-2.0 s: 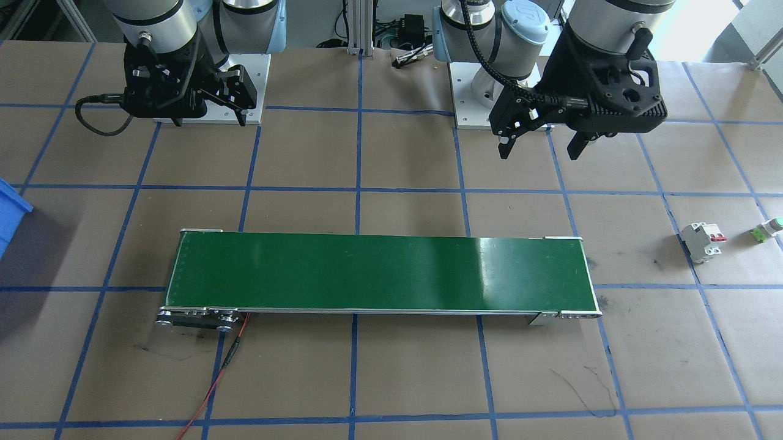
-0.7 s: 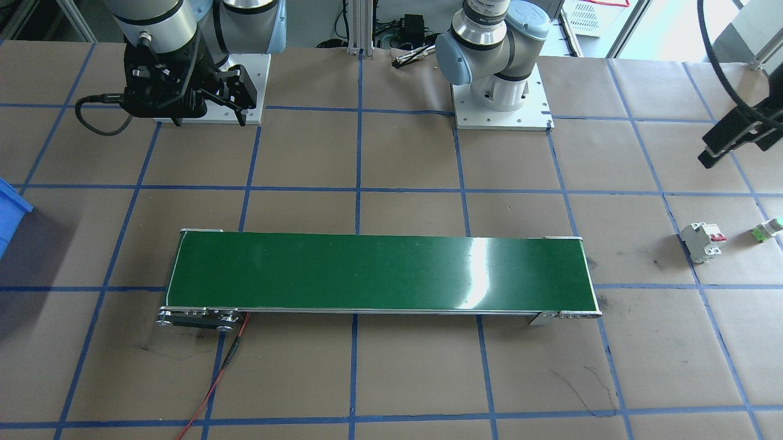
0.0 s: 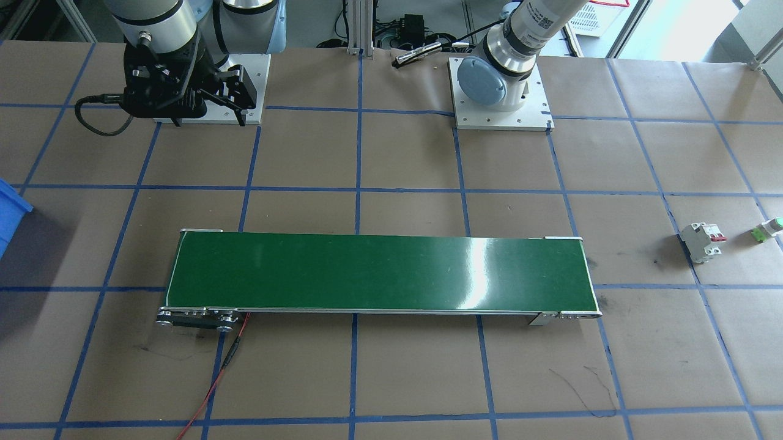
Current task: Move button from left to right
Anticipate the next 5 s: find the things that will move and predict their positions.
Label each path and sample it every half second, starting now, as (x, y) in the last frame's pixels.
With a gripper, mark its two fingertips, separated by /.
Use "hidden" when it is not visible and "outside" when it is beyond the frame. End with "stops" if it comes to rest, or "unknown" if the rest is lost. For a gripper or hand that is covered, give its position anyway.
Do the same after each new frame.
green push button with white body: (767, 230) (767, 230) (767, 230) (767, 230) (767, 230) (767, 230) hidden hidden hidden (660, 195) (600, 204)
robot's left gripper: outside outside outside/(776, 232) outside/(765, 233) (777, 226)/(762, 233) (771, 226)/(766, 228) (776, 223)/(775, 224) outside (777, 193)/(777, 193) (655, 192)/(655, 192) (597, 204)/(597, 204)
robot's right gripper: (242, 122)/(183, 122) (242, 122)/(183, 123) (238, 126)/(178, 126) (236, 127)/(177, 126) (237, 137)/(177, 137) (239, 199)/(180, 198) (236, 238)/(179, 237) (240, 259)/(186, 258) (242, 269)/(189, 268) (255, 266)/(205, 266) (260, 259)/(215, 262)

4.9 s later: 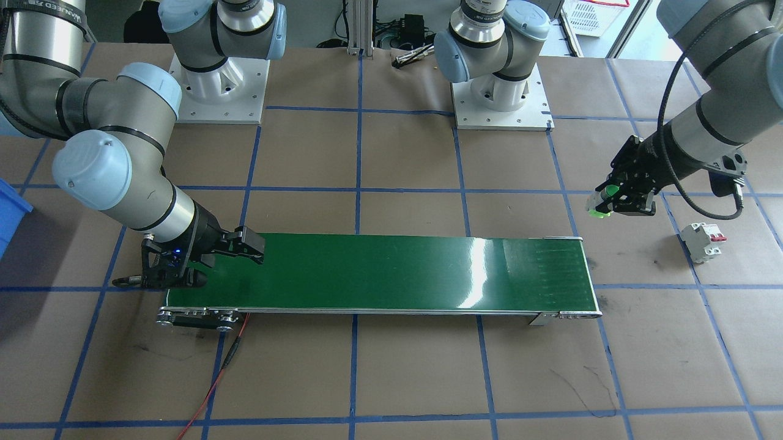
green push button with white body: (602, 202) (590, 222) (578, 243) (568, 259) (566, 261) (564, 264) (546, 265) (515, 265) (485, 265) (452, 264) (420, 263)
robot's left gripper: (601, 202)/(601, 202) (575, 229)/(575, 229) (572, 255)/(572, 255) (567, 259)/(567, 259) (565, 261)/(565, 262) (563, 252)/(567, 278) (563, 248)/(568, 282) (566, 247)/(570, 282) (561, 219)/(549, 258) (565, 180)/(527, 212) (592, 132)/(530, 146)

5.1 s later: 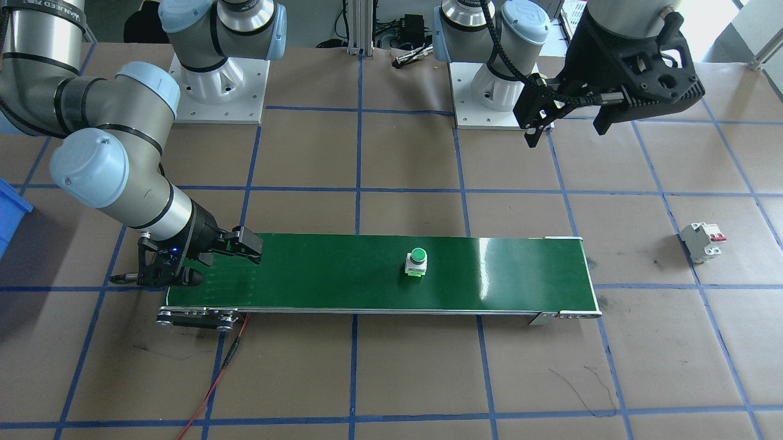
green push button with white body: (416, 263) (380, 262) (345, 262) (309, 262) (274, 263) (224, 260) hidden hidden hidden hidden hidden
robot's left gripper: (597, 130)/(533, 142) (603, 136)/(535, 144) (589, 137)/(521, 140) stops
robot's right gripper: (258, 259)/(213, 261) (266, 257)/(221, 257) (305, 247)/(259, 243) (327, 249)/(284, 244) (278, 266)/(278, 266) (243, 264)/(243, 264) (112, 235)/(112, 235) outside outside outside outside

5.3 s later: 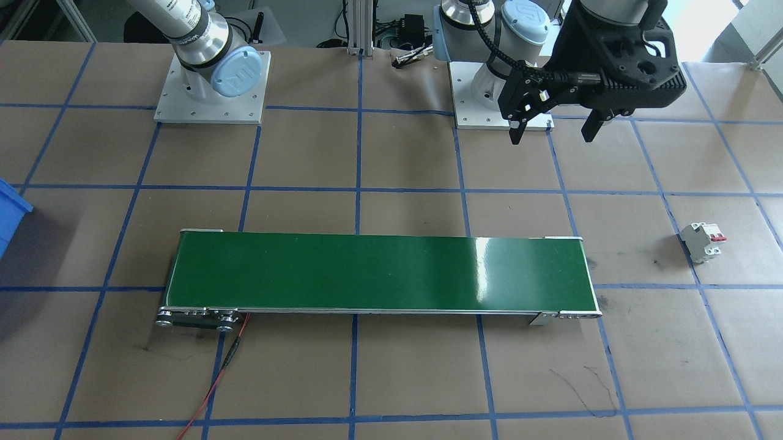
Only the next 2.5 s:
robot's right gripper: outside outside (12, 141)/outside (157, 147)/(88, 161) (246, 139)/(182, 144) (250, 139)/(186, 144)

